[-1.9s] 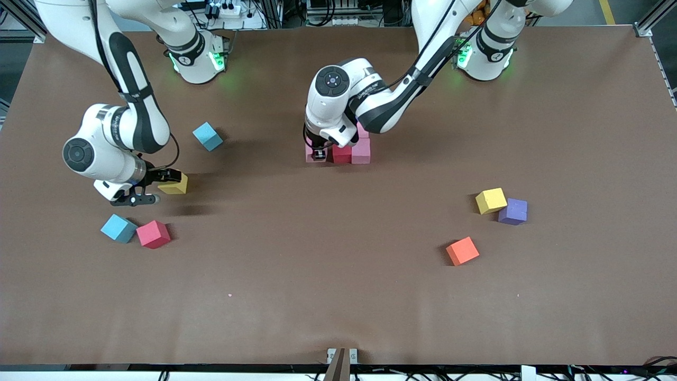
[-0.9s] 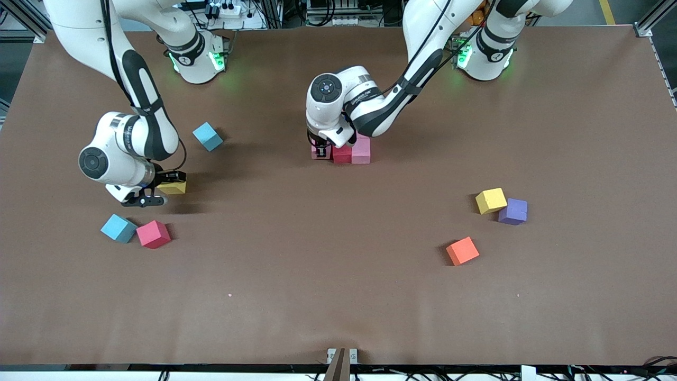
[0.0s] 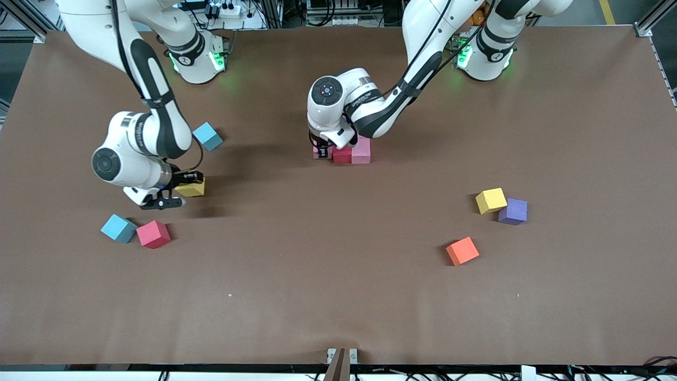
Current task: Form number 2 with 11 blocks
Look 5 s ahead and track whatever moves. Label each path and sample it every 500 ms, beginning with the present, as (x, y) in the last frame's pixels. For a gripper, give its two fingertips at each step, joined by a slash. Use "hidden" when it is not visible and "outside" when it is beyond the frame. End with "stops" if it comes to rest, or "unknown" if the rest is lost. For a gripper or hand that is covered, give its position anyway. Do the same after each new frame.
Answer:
yellow block: (190, 185) (226, 187) (250, 185) (284, 182) (307, 177) (316, 173) (322, 169) stops
robot's left gripper: (321, 155)/(320, 139) (321, 165)/(320, 140) (324, 164)/(326, 136) (362, 192)/(372, 164) (392, 202)/(416, 182) (430, 216)/(461, 208) (450, 233)/(482, 228) (451, 251)/(482, 246) (451, 258)/(481, 253) stops
robot's right gripper: (185, 182)/(201, 180) (220, 182)/(237, 182) (244, 180)/(260, 179) (279, 175)/(296, 176) (303, 173)/(320, 175) (313, 168)/(329, 169) (314, 166)/(330, 167) (311, 165)/(331, 166) (307, 167)/(333, 168) (266, 177)/(294, 183) (203, 197)/(232, 198)

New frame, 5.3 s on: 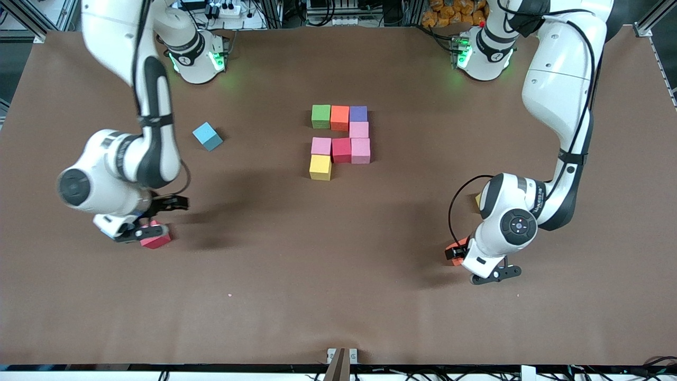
orange block: (461, 251) (461, 252) hidden (350, 202) (340, 197) (332, 193) (327, 189) (323, 187) stops
crimson block: (153, 234) (153, 234) (153, 234) (153, 234) (153, 235) (158, 236) (169, 234) stops
robot's left gripper: (454, 257)/(482, 250) (453, 254)/(471, 250) (402, 241)/(421, 239) (346, 214)/(364, 214) (330, 204)/(348, 205) (325, 200)/(343, 202) (315, 197)/(333, 198) (311, 192)/(328, 193) (311, 188)/(329, 188) stops
robot's right gripper: (158, 212)/(187, 207) (133, 232)/(160, 221) (130, 243)/(158, 229) (137, 244)/(163, 231) (142, 242)/(162, 232) (154, 241)/(170, 231) (161, 239)/(177, 228) stops

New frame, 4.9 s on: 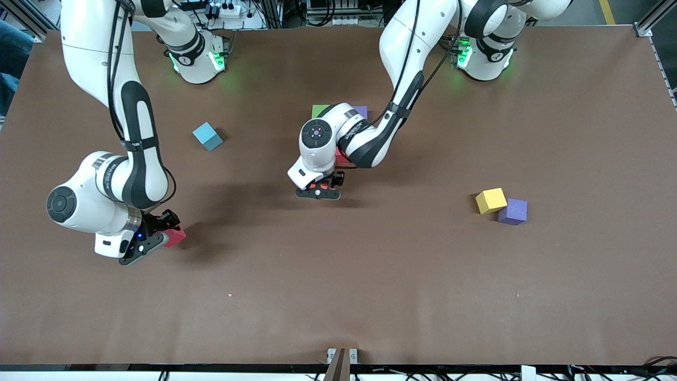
crimson block: (170, 234) (170, 235) (197, 230) (245, 220) (292, 203) (331, 184) (345, 185) (346, 186) (344, 184) (342, 184) (339, 185)
robot's left gripper: (311, 185)/(331, 186) (295, 187)/(325, 189) (354, 198)/(388, 193) (416, 213)/(447, 204) (474, 218)/(503, 205) (488, 219)/(513, 204) (483, 211)/(508, 197) (480, 205)/(504, 191) stops
robot's right gripper: (162, 239)/(178, 228) (161, 239)/(177, 229) (188, 236)/(204, 226) (238, 223)/(256, 217) (284, 200)/(303, 200) (326, 172)/(342, 181) (342, 178)/(347, 194) (348, 178)/(347, 195) (348, 175)/(347, 191) (344, 173)/(344, 189) (338, 177)/(338, 194)

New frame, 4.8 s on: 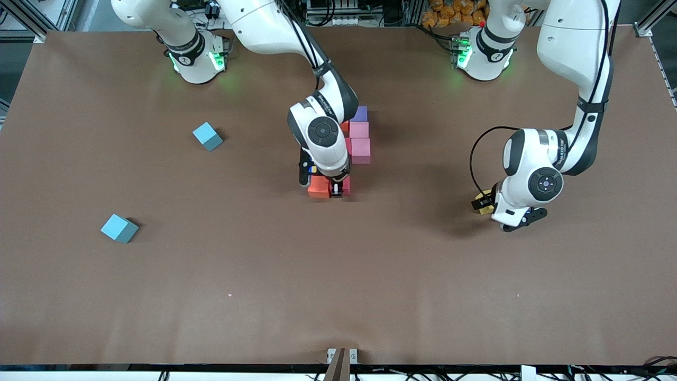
yellow block: (489, 202) (472, 205) (455, 208) (439, 210) (413, 208) (390, 204) (371, 193) (362, 187) stops
robot's left gripper: (479, 204)/(504, 192) (481, 203)/(497, 196) (465, 210)/(479, 203) (433, 212)/(446, 202) (408, 210)/(417, 197) (382, 207)/(387, 192) (367, 197)/(369, 181) (360, 190)/(359, 174) (355, 192)/(354, 177) (354, 195)/(353, 179) (353, 197)/(352, 181)
robot's right gripper: (340, 176)/(340, 192) (336, 179)/(336, 196) (344, 174)/(344, 200) (352, 164)/(354, 191) (316, 185)/(324, 213) (240, 195)/(258, 221) (189, 180)/(217, 195) (182, 173)/(212, 180) (168, 169)/(200, 173) (163, 156)/(196, 157) (151, 141)/(188, 138)

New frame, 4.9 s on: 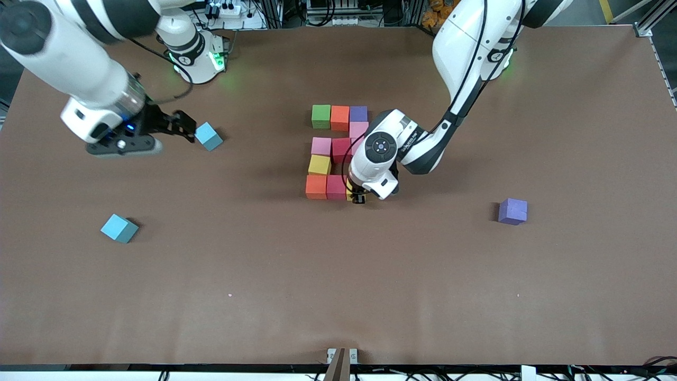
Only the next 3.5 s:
robot's left gripper: (353, 197)/(352, 181) (350, 198)/(352, 177) (352, 201)/(357, 174) (372, 203)/(390, 178) (447, 204)/(479, 189) (514, 171)/(556, 167) (572, 141)/(619, 142) (590, 128)/(638, 128)
robot's right gripper: (155, 143)/(192, 140) (110, 135)/(151, 129) (66, 131)/(113, 123) (37, 140)/(84, 134) (37, 146)/(79, 141) (65, 149)/(108, 148) (41, 139)/(88, 138) (43, 142)/(89, 142)

